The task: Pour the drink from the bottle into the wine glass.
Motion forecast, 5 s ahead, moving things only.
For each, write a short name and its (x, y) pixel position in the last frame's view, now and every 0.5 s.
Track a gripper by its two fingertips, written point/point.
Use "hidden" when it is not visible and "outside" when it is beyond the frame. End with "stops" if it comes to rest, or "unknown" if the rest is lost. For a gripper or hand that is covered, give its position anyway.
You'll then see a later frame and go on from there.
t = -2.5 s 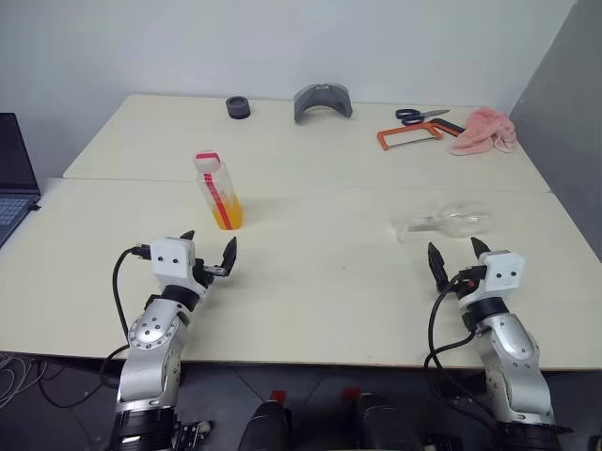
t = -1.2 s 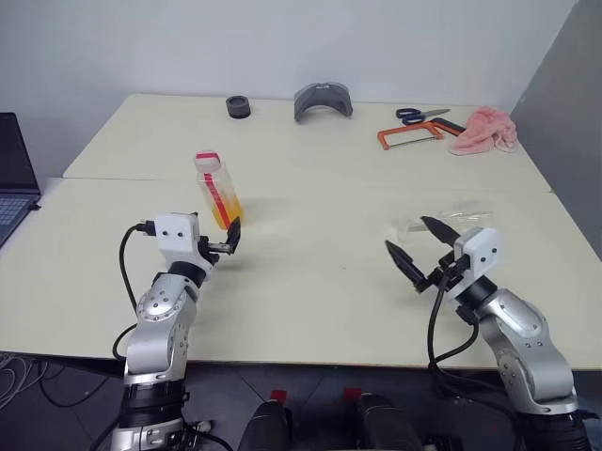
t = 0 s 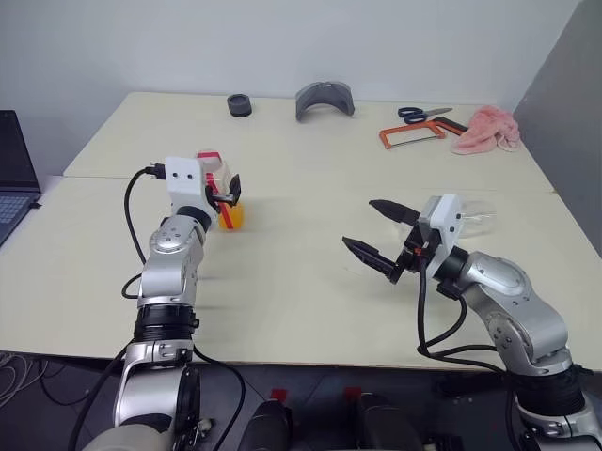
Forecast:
clear bottle of orange drink: (219, 193) (222, 192) (223, 191) (237, 195) (332, 239) (340, 238) (341, 238) (342, 240) (344, 237) stops
bottle cap with red stripe: (207, 161) (211, 160) (212, 159) (229, 161) (335, 205) (344, 206) (346, 208) (346, 212) (349, 209) stops
left gripper: (195, 171)/(238, 174) (202, 166)/(245, 169) (207, 165)/(239, 167) (220, 167)/(251, 170) (350, 212)/(359, 230) (357, 215)/(364, 236) (358, 217)/(364, 238) (361, 221)/(368, 243) (363, 219)/(370, 240) stops
right gripper: (342, 238)/(369, 202) (335, 240)/(357, 199) (335, 240)/(357, 198) (338, 239)/(360, 198) (347, 211)/(375, 174) (334, 216)/(356, 183) (331, 217)/(347, 190) (331, 225)/(342, 196) (328, 217)/(351, 189) (326, 209)/(359, 181) (329, 211)/(349, 188)

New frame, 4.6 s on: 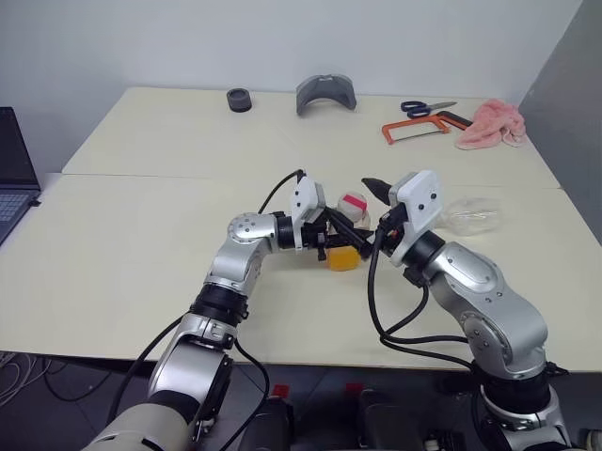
bottle cap with red stripe: (352, 205) (351, 207) (357, 210) (354, 201) (354, 198) (356, 199) (353, 208) (351, 217) (358, 215) (354, 210) (356, 206)
left gripper: (365, 216)/(373, 237) (365, 218)/(372, 239) (368, 224)/(373, 244) (367, 210)/(376, 229) (367, 207)/(377, 226) (368, 208)/(378, 227) (367, 217)/(375, 238) (367, 226)/(372, 248) (370, 228)/(374, 250) (366, 223)/(372, 244) (366, 219)/(373, 239)
right gripper: (325, 208)/(361, 179) (330, 211)/(346, 191) (340, 227)/(349, 193) (328, 210)/(365, 178) (332, 204)/(371, 178) (333, 197)/(374, 176) (333, 212)/(359, 188) (332, 226)/(344, 200) (337, 229)/(350, 198) (328, 219)/(351, 183) (342, 215)/(366, 182)

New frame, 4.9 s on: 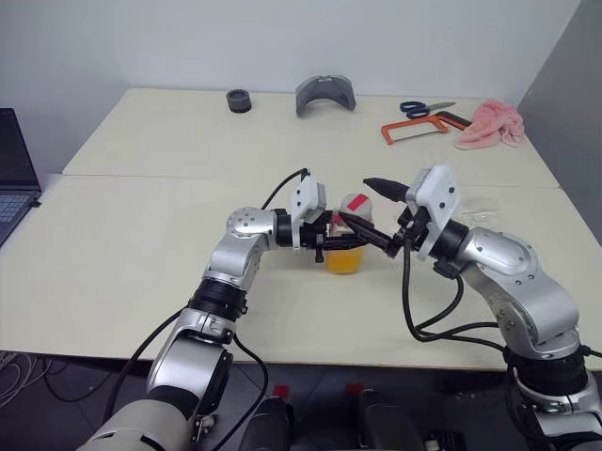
right gripper: (339, 213)/(363, 180) (357, 220)/(380, 189) (338, 218)/(362, 185) (334, 207)/(359, 175) (344, 208)/(370, 176) (348, 215)/(372, 184) (347, 225)/(370, 195) (333, 205)/(358, 176) (339, 206)/(364, 178) (342, 208)/(366, 179) (339, 213)/(362, 183)

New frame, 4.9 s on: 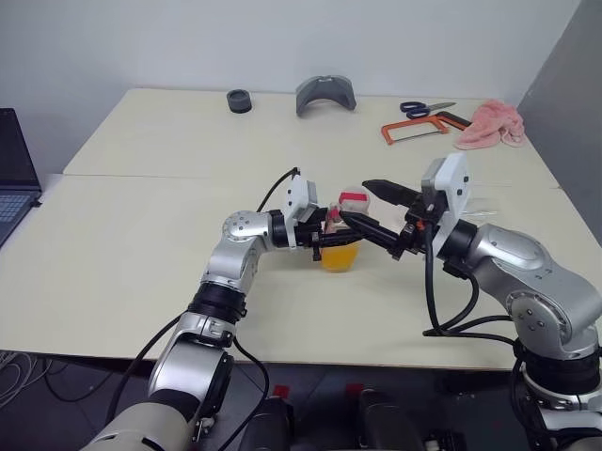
clear bottle of orange drink: (344, 234) (344, 234) (346, 234) (347, 234) (348, 234) (349, 234) (349, 233) (348, 232) (323, 210) (235, 178) (216, 183)
bottle cap with red stripe: (355, 200) (355, 200) (357, 200) (357, 200) (357, 200) (357, 198) (398, 214) (453, 265) (469, 292) (472, 294) hidden
left gripper: (361, 213)/(369, 234) (361, 213)/(369, 234) (364, 212)/(372, 234) (364, 212)/(373, 234) (365, 212)/(375, 232) (365, 213)/(375, 233) (365, 213)/(375, 232) (364, 211)/(374, 229) (331, 186)/(346, 201) (222, 153)/(250, 156) (202, 161)/(246, 163)
right gripper: (339, 213)/(362, 183) (340, 213)/(362, 184) (338, 207)/(360, 182) (337, 206)/(358, 182) (339, 204)/(356, 185) (339, 205)/(354, 183) (380, 218)/(399, 200) (429, 265)/(456, 253) (448, 286)/(482, 265) (319, 234)/(343, 197) (292, 232)/(315, 197)

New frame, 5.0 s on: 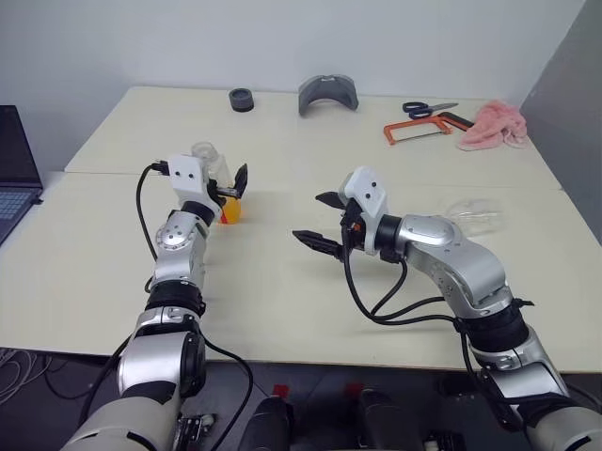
clear bottle of orange drink: (216, 183) (215, 185) (214, 186) (212, 187) (210, 188) (209, 188) (209, 188) (206, 189) (200, 190) (209, 188) (206, 189)
clear wine glass: (452, 219) (452, 219) (452, 219) (451, 219) (449, 218) (446, 217) (451, 190) (419, 201) (376, 210) (315, 200) (316, 199)
left gripper: (202, 161)/(246, 163) (198, 187)/(242, 190) (195, 212)/(237, 216) (260, 226)/(290, 245) (300, 240)/(317, 272) (308, 246)/(320, 281) (309, 245)/(322, 279) (297, 247)/(313, 280) (272, 239)/(293, 267) (247, 222)/(276, 245) (246, 215)/(276, 240)
right gripper: (292, 232)/(315, 197) (308, 259)/(330, 225) (324, 287)/(344, 252) (377, 246)/(386, 242) (412, 209)/(417, 231) (419, 202)/(423, 226) (419, 198)/(433, 203) (394, 219)/(409, 220) (358, 227)/(372, 228) (308, 221)/(321, 220) (301, 236)/(323, 222)

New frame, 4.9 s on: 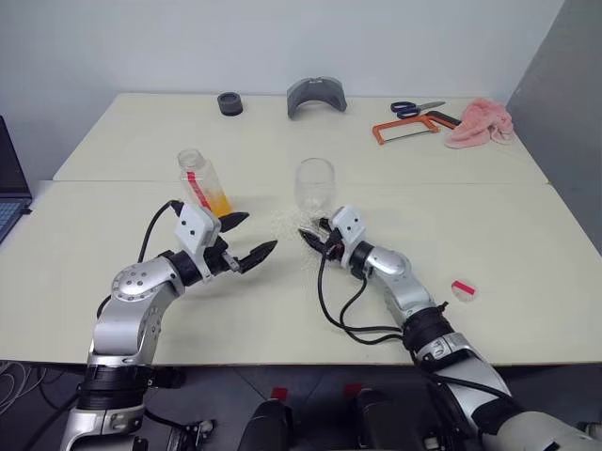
clear bottle of orange drink: (205, 189) (209, 188) (212, 187) (212, 187) (214, 183) (253, 160) (280, 142) (284, 135) (286, 126) (285, 119) (284, 116)
left gripper: (249, 214)/(277, 241) (233, 218)/(268, 236) (184, 215)/(225, 222) (186, 194)/(227, 200) (196, 176)/(227, 181) (238, 151)/(265, 164) (281, 125)/(293, 156) (291, 120)/(289, 154) (295, 111)/(286, 148) (293, 103)/(282, 142) (291, 100)/(280, 139)
right gripper: (298, 229)/(320, 220) (314, 262)/(335, 233) (314, 277)/(336, 239) (309, 272)/(332, 232) (308, 267)/(332, 228) (334, 237)/(363, 201) (342, 210)/(373, 178) (350, 214)/(382, 182) (354, 217)/(385, 184) stops

